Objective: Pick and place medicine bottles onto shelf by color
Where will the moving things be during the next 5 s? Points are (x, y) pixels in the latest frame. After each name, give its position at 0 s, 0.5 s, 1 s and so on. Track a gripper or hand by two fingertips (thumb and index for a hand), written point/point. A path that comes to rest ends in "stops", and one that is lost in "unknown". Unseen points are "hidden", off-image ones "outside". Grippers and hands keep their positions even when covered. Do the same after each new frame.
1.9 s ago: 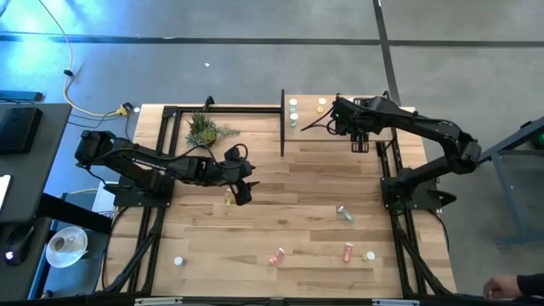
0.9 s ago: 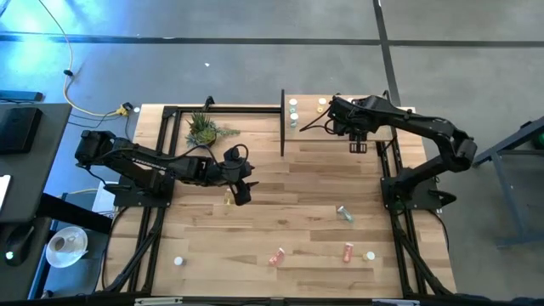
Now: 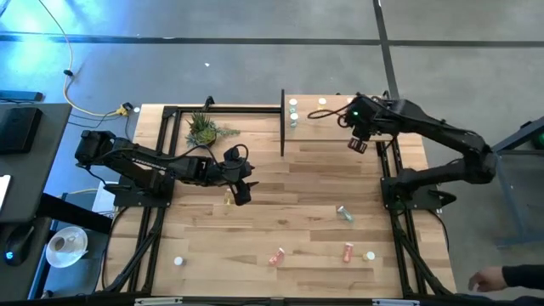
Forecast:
human hand: (478, 290)/(469, 288) (488, 296)/(479, 293) (483, 298)/(475, 294) (484, 298)/(476, 294) (486, 300)/(480, 296) (490, 302)/(484, 298) outside (504, 302)/(489, 294) (506, 301)/(487, 288) (503, 300)/(482, 286) outside
robot's right gripper: (356, 129)/(359, 123) (364, 125)/(370, 121) (364, 120)/(370, 117) (372, 115)/(379, 115) stops

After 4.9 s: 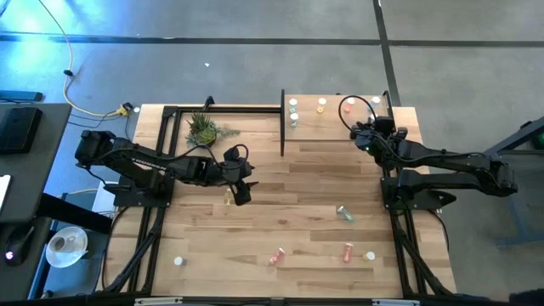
human hand: outside (476, 277)/(468, 271) (484, 298)/(478, 294) (471, 267)/(462, 262) (483, 276)/(474, 272) (503, 298)/(495, 295) outside outside outside outside outside
robot's left gripper: (254, 169)/(258, 182) (254, 169)/(258, 182) (254, 169)/(258, 182) (254, 169)/(258, 182) (255, 169)/(258, 182) (255, 165)/(259, 178) (250, 169)/(254, 181) (240, 176)/(244, 188) (229, 189)/(236, 199) (223, 193)/(233, 200) (223, 196)/(233, 203)
robot's right gripper: (369, 118)/(378, 118) (369, 119)/(377, 119) (371, 119)/(380, 119) (373, 117)/(381, 117) (369, 116)/(378, 115) (373, 113)/(382, 112) (362, 109)/(371, 107) (346, 126)/(353, 121) (335, 142)/(341, 136) stops

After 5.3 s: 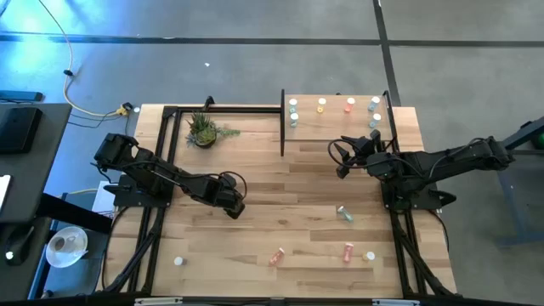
human hand: outside outside outside (523, 288)/(510, 279) (504, 280)/(493, 272) (473, 272)/(465, 266) (479, 288)/(472, 282) (490, 294)/(483, 288) (500, 290)/(493, 284) (510, 296)/(502, 290) (510, 296)/(503, 289)
robot's left gripper: (224, 196)/(231, 203) (230, 200)/(232, 203) (264, 191)/(266, 195) (281, 174)/(281, 179) (284, 170)/(284, 176) (285, 168)/(285, 173) (286, 169)/(286, 174) (286, 169)/(286, 174) (285, 163)/(286, 169) stops
robot's right gripper: (334, 143)/(341, 137) (329, 148)/(334, 141) (321, 164)/(324, 157) (317, 163)/(320, 153) (308, 162)/(311, 150) (304, 166)/(306, 153) (291, 166)/(292, 154) (282, 168)/(283, 157) stops

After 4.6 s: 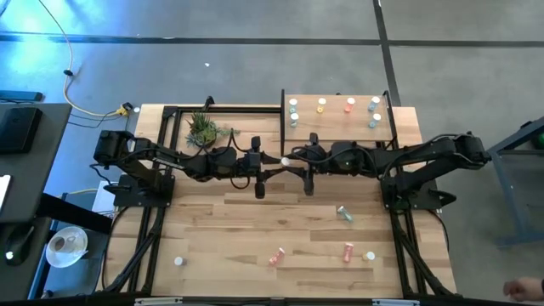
yellow bottle with white cap: (284, 164) (284, 164) (286, 161) (298, 148) (319, 127) (327, 117) (323, 119) stops
human hand: (512, 297)/(504, 292) (510, 295)/(502, 288) (509, 294)/(502, 286) outside outside outside outside outside (519, 150)/(512, 143) (532, 88)/(533, 80) outside
robot's left gripper: (285, 162)/(286, 168) (285, 162)/(286, 168) (285, 160)/(286, 169) (281, 152)/(285, 167) (281, 151)/(284, 166) (281, 150)/(284, 165) (280, 151)/(284, 166) (280, 151)/(284, 166) (280, 163)/(282, 178) stops
robot's right gripper: (282, 167)/(284, 158) (283, 166)/(284, 159) (283, 163)/(285, 156) (295, 146)/(298, 140) (318, 124)/(322, 118) (324, 116)/(329, 112) (320, 118)/(325, 115) stops

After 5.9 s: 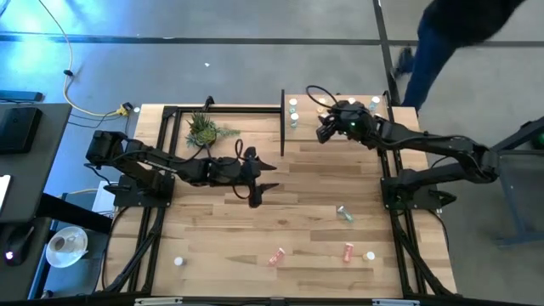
pink bottle with white cap: (277, 257) (277, 257) (277, 257) (277, 257) (277, 257) (277, 257) (277, 257) (278, 256) (294, 248) (317, 225) (330, 192)
robot's left gripper: (277, 170)/(279, 184) (274, 195)/(275, 210) (267, 222)/(268, 238) (273, 240)/(275, 256) (276, 255)/(279, 270) (275, 250)/(278, 264) (273, 247)/(276, 259) (274, 251)/(275, 256) (291, 248)/(291, 253) (320, 225)/(319, 230) (331, 191)/(331, 197)
robot's right gripper: (319, 117)/(326, 111) (316, 130)/(323, 123) (314, 155)/(319, 147) (313, 169)/(317, 160) (314, 173)/(318, 164) (315, 172)/(319, 164) (315, 172)/(320, 164) (315, 176)/(319, 168) (316, 180)/(318, 170) (322, 179)/(323, 168) (330, 189)/(329, 176)

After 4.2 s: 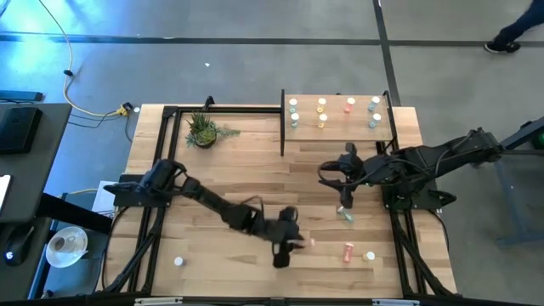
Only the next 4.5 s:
pink bottle with white cap: (304, 243) (325, 213) (330, 183) (330, 177) (330, 176) (330, 176) (330, 176) (333, 166) hidden hidden
robot's left gripper: (304, 242)/(303, 248) (327, 212)/(326, 218) (332, 181)/(332, 187) (332, 176)/(332, 182) (332, 174)/(332, 180) (332, 174)/(332, 180) (332, 174)/(332, 181) (328, 165)/(330, 180) (317, 146)/(318, 161) (310, 134)/(310, 147)
robot's right gripper: (319, 181)/(320, 169) (324, 178)/(325, 167) (332, 186)/(331, 174) (335, 178)/(335, 166) (330, 179)/(331, 168) (328, 179)/(330, 170) (329, 178)/(330, 172) (330, 167)/(332, 161) (334, 139)/(338, 134) (348, 115)/(353, 112)

